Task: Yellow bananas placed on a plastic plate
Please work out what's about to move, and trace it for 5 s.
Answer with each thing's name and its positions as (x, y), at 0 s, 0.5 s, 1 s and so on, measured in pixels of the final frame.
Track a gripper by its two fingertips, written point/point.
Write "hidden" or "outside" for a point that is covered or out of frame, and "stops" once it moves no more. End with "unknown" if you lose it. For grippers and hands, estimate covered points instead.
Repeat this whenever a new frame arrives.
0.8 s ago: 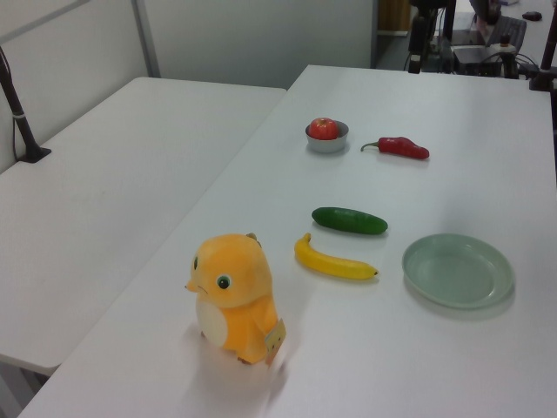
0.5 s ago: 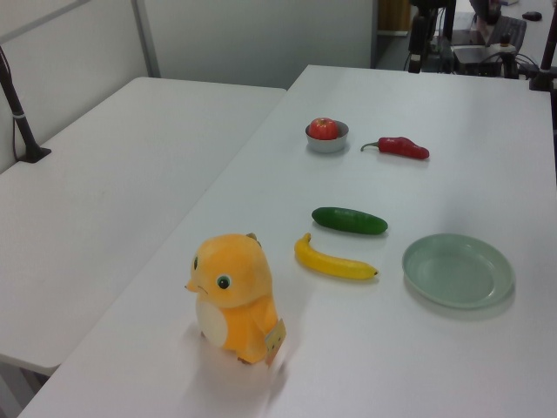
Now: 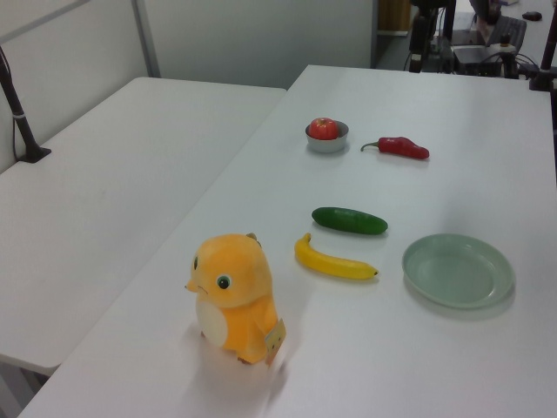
gripper: (423, 61)/(415, 73) (421, 67)/(414, 79) (411, 88)/(406, 102) (384, 123)/(374, 139) (357, 203)/(344, 226) (345, 233)/(333, 258) (338, 231)/(325, 257) (330, 238)/(317, 263) (332, 248)/(320, 274) (327, 254)/(319, 274) (325, 262)/(321, 270)

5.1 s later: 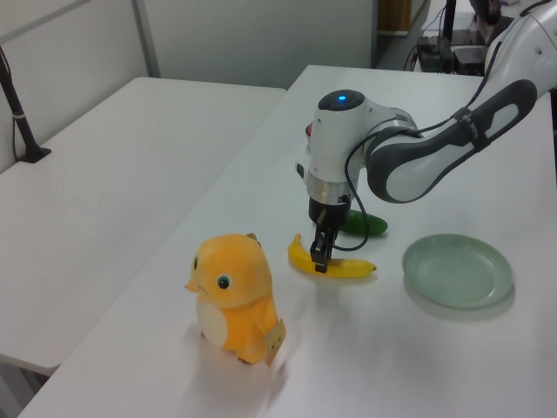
yellow banana: (328, 264) (329, 241) (377, 199) (419, 201) (447, 228) (463, 247) (463, 257) (460, 275) stops
gripper: (325, 262)/(321, 270) (323, 241)/(319, 248) (363, 191)/(359, 199) (421, 197)/(419, 206) (457, 223)/(457, 233) (460, 247)/(461, 257) (457, 255)/(457, 266) (457, 245)/(458, 276) (446, 207)/(444, 239) (440, 112)/(429, 133) (429, 66)/(418, 79)

